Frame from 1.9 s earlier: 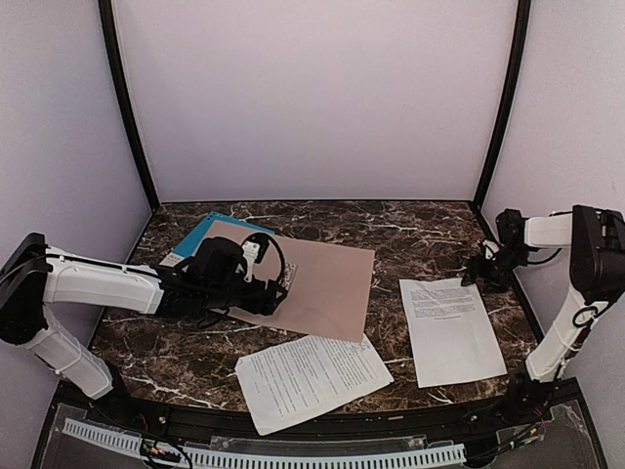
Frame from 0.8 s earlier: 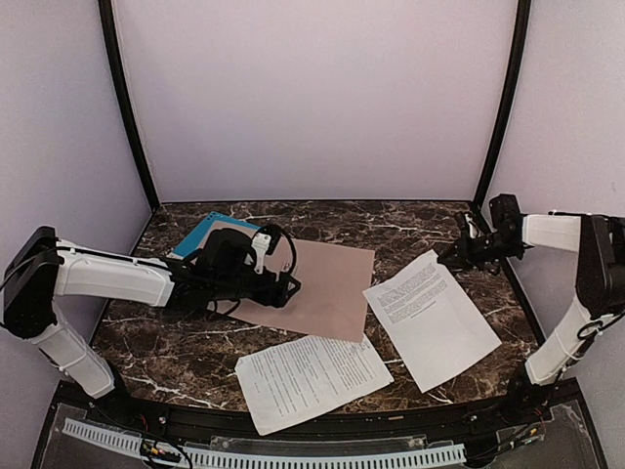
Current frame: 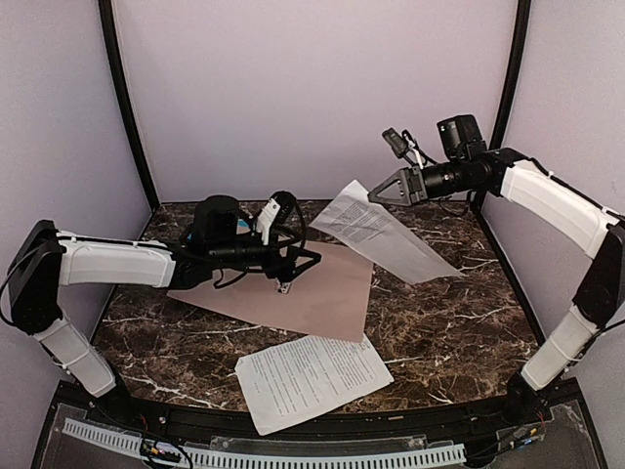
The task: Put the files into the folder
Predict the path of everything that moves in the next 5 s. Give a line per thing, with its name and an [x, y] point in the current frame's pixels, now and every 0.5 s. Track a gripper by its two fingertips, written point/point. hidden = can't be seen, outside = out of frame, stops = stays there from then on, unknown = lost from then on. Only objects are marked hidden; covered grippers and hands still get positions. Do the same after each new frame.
white sheet with short text: [383, 235] [358, 278] [356, 280] [350, 282] [346, 287] [363, 253] [363, 239] [364, 247] [367, 253] [369, 238] [349, 247]
pinkish-brown folder with metal clip: [281, 277] [281, 277] [281, 277] [281, 277] [281, 277] [281, 277] [282, 277] [287, 278] [298, 281] [346, 292] [349, 292]
white sheet with full-page text: [312, 378] [312, 378] [312, 378] [312, 378] [312, 378] [312, 378] [312, 378] [312, 378] [312, 378] [339, 378] [341, 378]
robot's left gripper: [301, 236]/[319, 257] [294, 217]/[305, 254] [305, 262]/[305, 263] [303, 255]/[303, 256] [301, 256]/[301, 262] [221, 203]/[251, 217] [177, 235]/[204, 230] [190, 252]/[211, 247] [207, 263]/[224, 260] [249, 292]/[266, 292] [232, 267]/[255, 270]
robot's right gripper: [370, 197]/[371, 197] [348, 220]/[348, 220] [347, 220]/[348, 220] [348, 244]/[352, 234] [351, 253]/[351, 252] [372, 211]/[372, 211] [372, 208]/[372, 208] [372, 220]/[372, 220] [372, 219]/[372, 219] [374, 208]/[374, 208] [365, 200]/[365, 200]

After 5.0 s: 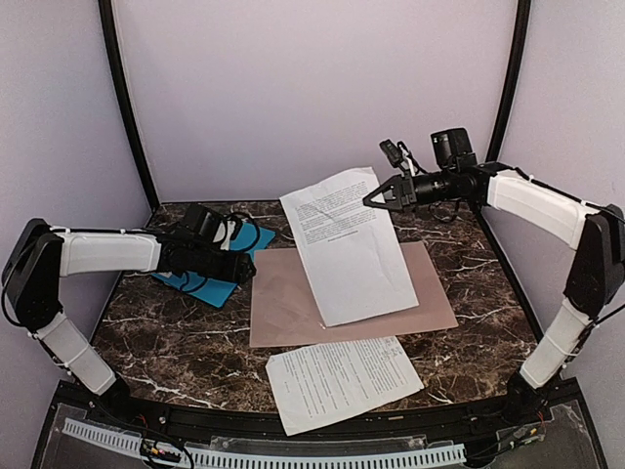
white sheet with short text: [348, 247] [363, 256] [359, 255] [357, 255] [356, 260] [353, 268] [354, 278] [352, 284] [348, 282] [339, 276] [328, 277]
robot's left gripper: [232, 267]/[256, 271] [245, 279]/[269, 286] [250, 283]/[273, 291] [274, 296]/[297, 308] [281, 303]/[306, 315] [274, 301]/[299, 314] [271, 299]/[296, 311] [269, 297]/[294, 309] [265, 292]/[291, 305] stops
robot's right gripper: [365, 202]/[365, 202] [370, 217]/[370, 217] [370, 213]/[370, 213] [369, 216]/[369, 216] [364, 221]/[364, 221] [362, 230]/[362, 230] [363, 243]/[366, 246] [368, 266]/[370, 268] [362, 269]/[362, 269] [353, 266]/[353, 267] [343, 264]/[343, 264]

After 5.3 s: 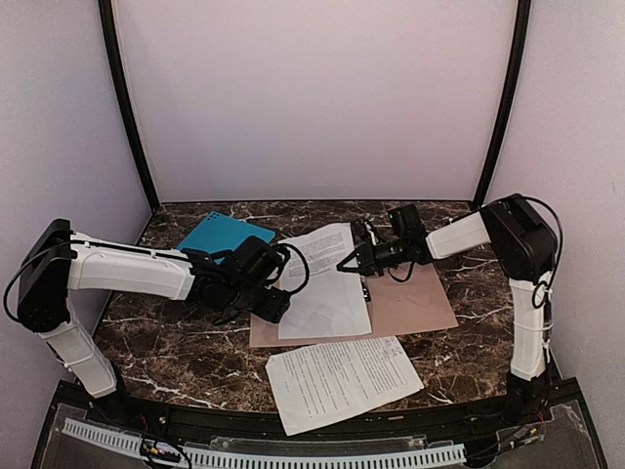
white sheet with short text: [321, 282] [315, 281] [311, 286] [309, 287] [307, 286] [302, 286] [300, 290] stops
robot's right gripper: [338, 268]/[338, 268] [332, 266]/[332, 267] [327, 273]/[327, 274] [323, 274]/[323, 274] [322, 271]/[322, 271] [316, 276]/[316, 276] [315, 277]/[316, 278] stops

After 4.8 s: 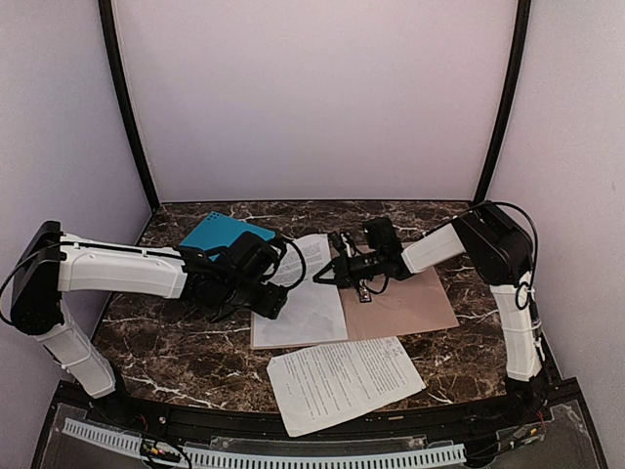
robot's left gripper: [258, 286]/[285, 299] [254, 286]/[283, 300] [241, 283]/[272, 293] [247, 303]/[273, 312] [260, 341]/[279, 355] [265, 356]/[281, 368] [268, 362]/[271, 364] [247, 346]/[248, 347] [258, 318]/[280, 336] [329, 285]/[355, 298] [349, 282]/[373, 293]
robot's right gripper: [314, 279]/[315, 280] [316, 273]/[327, 278] [347, 249]/[373, 248] [374, 285]/[402, 284] [354, 343]/[379, 332] [349, 364]/[374, 351] [347, 362]/[372, 350] [352, 356]/[382, 342] [375, 287]/[408, 282] [405, 275]/[436, 278] [415, 285]/[446, 291]

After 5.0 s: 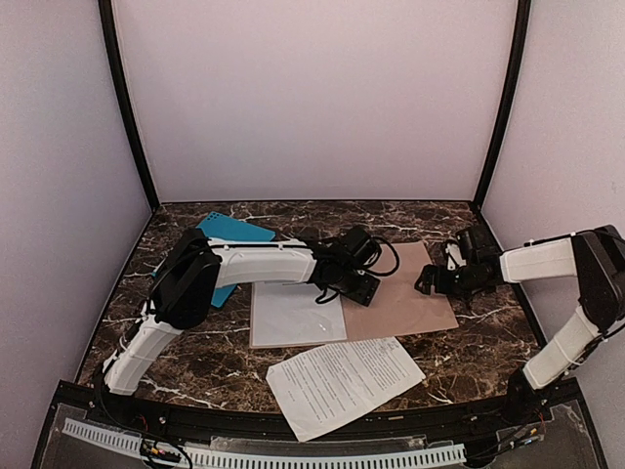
white sheet with short text: [297, 295] [304, 274] [327, 259] [351, 261] [352, 269] [352, 271] [352, 271] [353, 271] stops
pinkish-brown folder with metal clip: [349, 292] [353, 291] [359, 294] [364, 304] [360, 315] [360, 316] [360, 316] [359, 317] stops
robot's left gripper: [349, 283]/[373, 294] [356, 285]/[364, 289] [355, 290]/[358, 293] [360, 298]/[360, 302] [352, 297]/[354, 316] [319, 277]/[335, 299] [303, 294]/[323, 308] [302, 296]/[322, 307] stops
robot's right gripper: [416, 286]/[446, 292] [422, 294]/[450, 303] [424, 280]/[452, 289] [421, 284]/[447, 292] [411, 291]/[436, 295] [376, 300]/[393, 291] [356, 321]/[365, 308] [353, 320]/[359, 311] [347, 321]/[355, 308] [355, 330]/[366, 313] [354, 326]/[362, 313]

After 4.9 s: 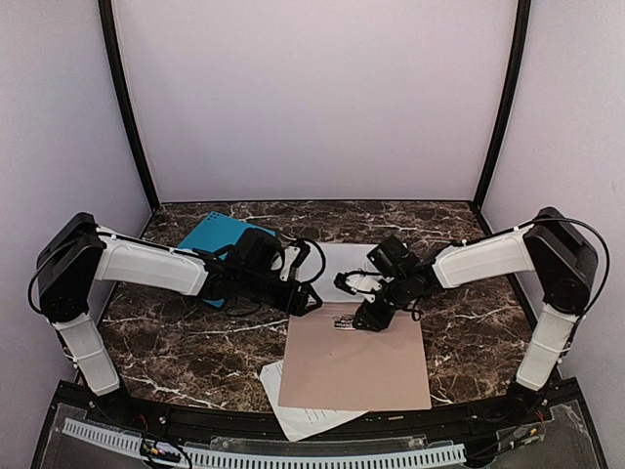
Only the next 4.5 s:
white sheet with short text: [355, 272] [369, 273] stops
robot's left gripper: [300, 295]/[321, 302] [299, 296]/[319, 300] [314, 307]/[327, 308] [334, 307]/[343, 307] [338, 310]/[344, 309] [337, 311]/[342, 310] [337, 312]/[343, 309] [340, 313]/[342, 311] stops

